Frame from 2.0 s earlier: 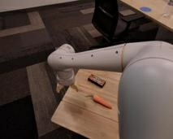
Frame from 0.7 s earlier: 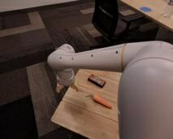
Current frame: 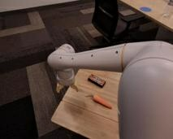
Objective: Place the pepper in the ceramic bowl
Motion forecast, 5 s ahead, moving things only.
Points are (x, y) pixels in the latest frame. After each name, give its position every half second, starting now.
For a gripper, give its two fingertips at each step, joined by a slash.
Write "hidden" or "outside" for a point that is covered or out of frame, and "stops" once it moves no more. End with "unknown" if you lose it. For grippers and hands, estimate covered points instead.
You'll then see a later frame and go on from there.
robot's right gripper: (61, 91)/(78, 89) (61, 91)/(78, 89) (61, 91)/(78, 89) (61, 91)/(78, 89) (68, 92)/(84, 87) (77, 97)/(92, 88) (84, 96)/(92, 82) (84, 96)/(92, 81) (83, 94)/(90, 79) (86, 97)/(92, 82) (87, 98)/(93, 84)

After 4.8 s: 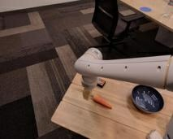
orange toy carrot: (101, 101) (101, 101) (101, 101) (101, 101) (101, 101) (102, 100) (105, 97) (122, 90) (140, 85) (149, 90) (155, 96)
robot's right gripper: (87, 98)/(93, 83) (87, 99)/(93, 85) (85, 101)/(89, 87) (85, 101)/(88, 87) (87, 101)/(88, 89) (87, 94)/(87, 93) (96, 85)/(96, 84) (125, 75)/(126, 74) (138, 71)/(138, 70) (146, 76)/(147, 75) (154, 84)/(155, 83)

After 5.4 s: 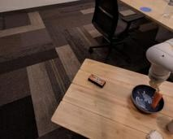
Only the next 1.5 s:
orange toy carrot: (157, 99) (156, 98) (155, 96) (154, 95)
robot's right gripper: (154, 84)/(155, 83) (153, 81)/(154, 80) (149, 87)/(158, 75) (147, 88)/(159, 73)

